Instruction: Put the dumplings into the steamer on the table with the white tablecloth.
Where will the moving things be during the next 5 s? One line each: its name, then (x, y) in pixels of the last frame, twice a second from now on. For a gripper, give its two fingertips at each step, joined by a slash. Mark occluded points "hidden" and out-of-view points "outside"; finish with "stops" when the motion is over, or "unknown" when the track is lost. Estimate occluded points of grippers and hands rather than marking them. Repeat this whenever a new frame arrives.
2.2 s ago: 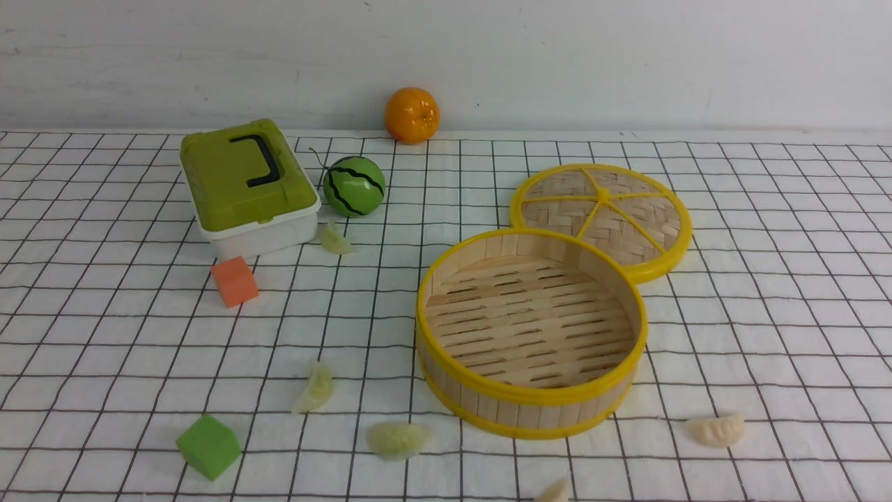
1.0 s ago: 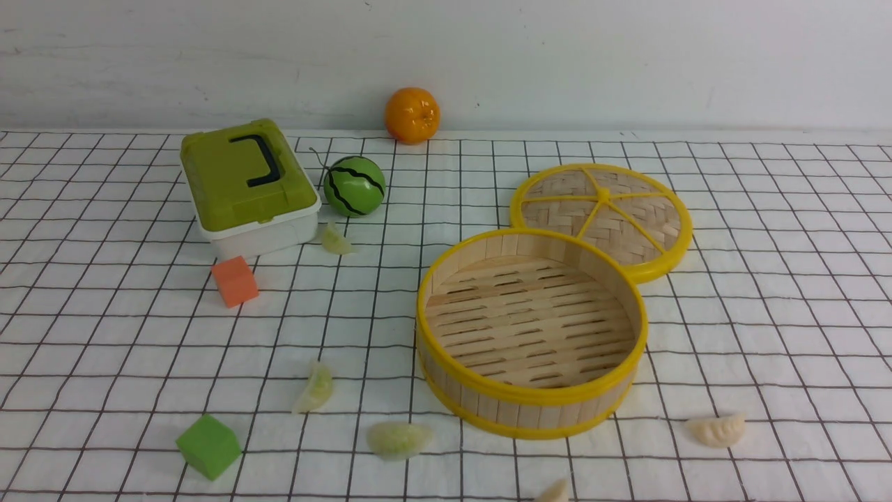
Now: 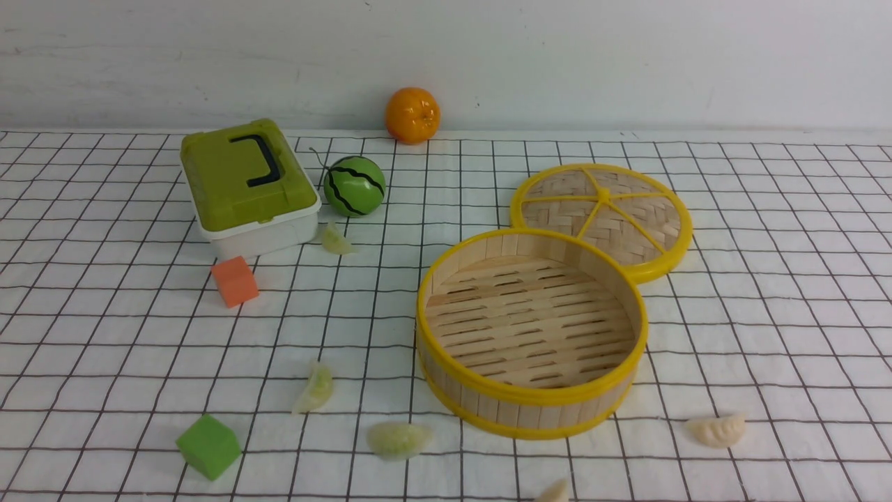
green dumpling: (334, 240) (334, 240) (334, 240) (334, 240) (334, 240) (334, 240) (334, 240) (334, 240) (334, 240) (334, 242) (404, 247)
robot's left gripper: outside outside (4, 476)/outside outside (68, 319)/(68, 319) (216, 239)/(222, 240) (314, 208)/(370, 199) (335, 236)/(369, 221) (324, 227)/(356, 215) (327, 242)/(349, 234) (340, 199)/(359, 199)
robot's right gripper: outside outside outside outside (881, 304)/(882, 304) (708, 404)/(709, 403) (694, 413)/(695, 411) (698, 408)/(700, 405) stops

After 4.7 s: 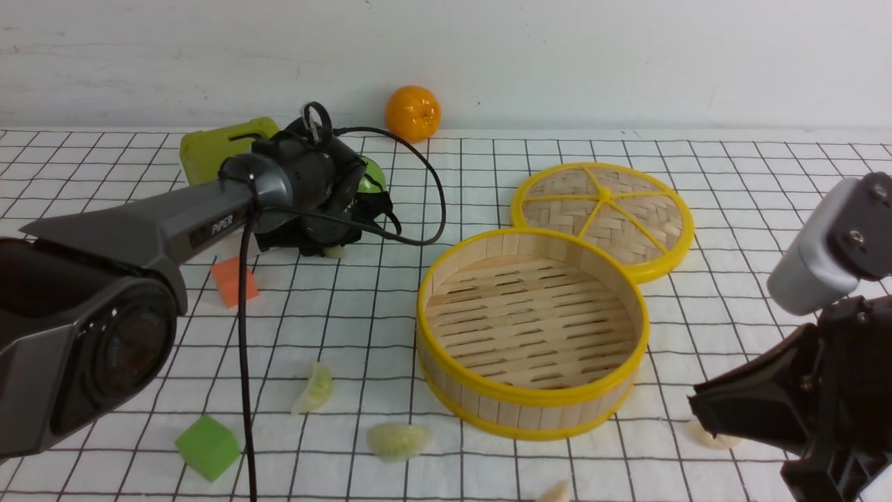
green dumpling: (333, 244) (452, 249) hidden hidden (559, 304) stops
green dumpling: (315, 389) (315, 389) (315, 389) (315, 389) (315, 389) (315, 389) (315, 389) (329, 370) (414, 292) (528, 286) (517, 300)
robot's left gripper: (325, 243)/(341, 238) (423, 203)/(444, 206) (567, 273)/(589, 274) (553, 296)/(580, 297) (467, 171)/(537, 187) (275, 254)/(339, 264) (272, 363)/(325, 368) (302, 387)/(331, 390) (430, 252)/(452, 256) (518, 282)/(537, 283) (511, 295)/(542, 297)
robot's right gripper: (699, 412)/(703, 405) (700, 418)/(705, 411) (851, 454)/(857, 444) (883, 484)/(890, 473) (889, 479)/outside (879, 463)/(888, 448) (878, 464)/(888, 447) (871, 484)/(882, 467) (869, 474)/(880, 456) (873, 480)/(885, 461) (881, 477)/outside

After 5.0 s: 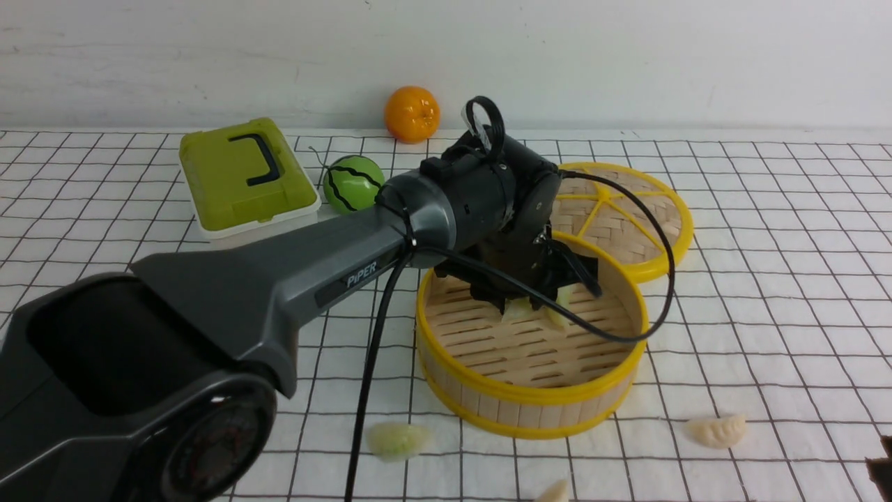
green dumpling: (399, 439) (399, 439) (399, 439) (399, 439) (398, 436) (436, 325) (463, 292) (474, 307) stops
robot's left gripper: (511, 295)/(542, 297) (492, 242)/(551, 261) (368, 385)/(423, 419) (373, 407)/(416, 443) (398, 427)/(420, 459) (421, 330)/(445, 343) (459, 258)/(484, 257) (473, 295)/(498, 295) (457, 234)/(511, 246) (379, 304)/(429, 327) outside
robot's right gripper: (881, 477)/outside (882, 478)/outside (881, 480)/outside (880, 481)/outside (880, 482)/outside (879, 481)/outside (874, 484)/(891, 456) (867, 492)/(886, 462) (866, 482)/(887, 451) outside/(891, 490) outside

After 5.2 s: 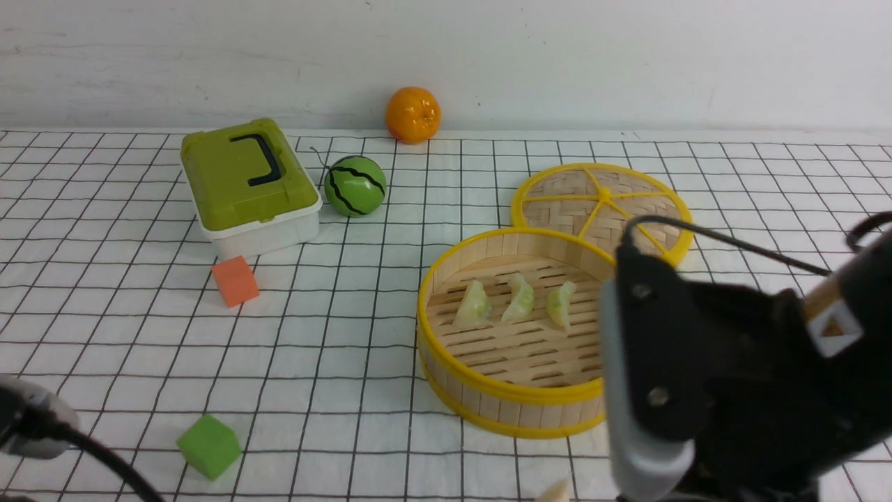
white dumpling: (552, 495) (552, 495) hidden (531, 481) (503, 452) (482, 459) hidden (482, 460) (481, 463) (474, 430) (546, 360)
robot's right gripper: outside outside/(538, 482) outside/(539, 489) (544, 479)/(541, 450) (522, 326)/(523, 326) (497, 393)/(498, 392) (497, 454)/(507, 447) (433, 475)/(504, 455) (449, 468)/(497, 462) (446, 408)/(479, 401) (526, 363)/(554, 359)

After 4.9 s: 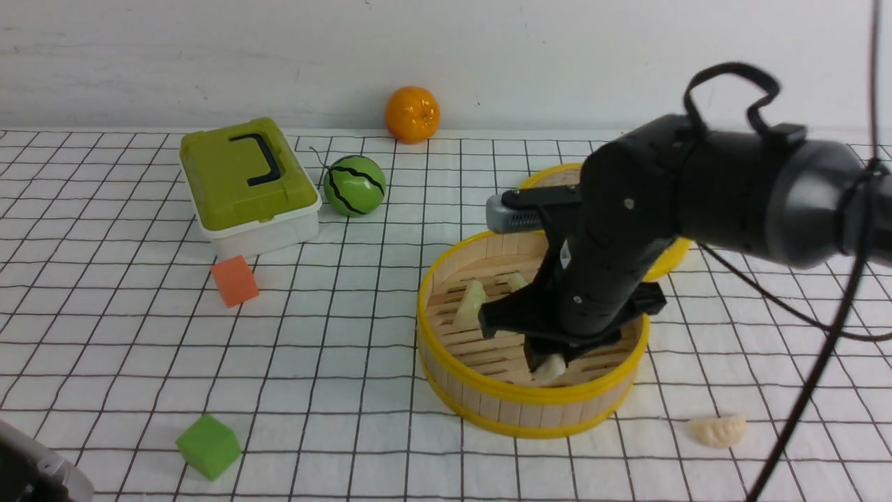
white dumpling: (549, 361) (525, 354) stops
white dumpling: (716, 431) (716, 431) (716, 431) (716, 431) (712, 430) (683, 412) (638, 384) (592, 356) (573, 350) stops
robot's left gripper: outside outside outside outside outside outside outside outside outside outside (137, 472)/(150, 482)
robot's right gripper: (531, 355)/(559, 350) (502, 348)/(544, 341) (665, 383)/(723, 367) (699, 391)/(753, 410) (681, 416)/(732, 440) (713, 428)/(738, 437) (615, 306)/(637, 304) (573, 349)/(593, 346) (577, 337)/(627, 326) (711, 267)/(722, 262) (885, 270)/(885, 270)

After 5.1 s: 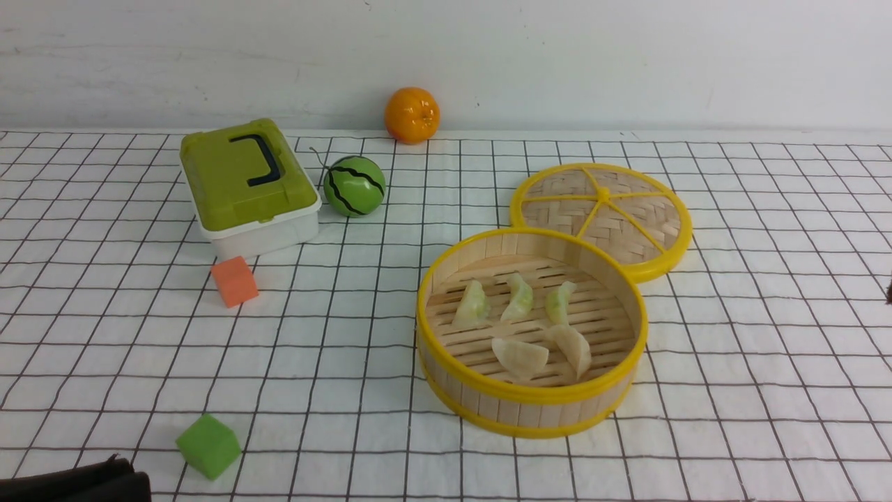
robot's left gripper: (124, 471)/(137, 482) (120, 469)/(134, 480) (120, 470)/(136, 483) (119, 469)/(137, 484) (118, 469)/(138, 485) (118, 468)/(138, 485) (117, 468)/(139, 486) (146, 434)/(166, 449) outside outside outside

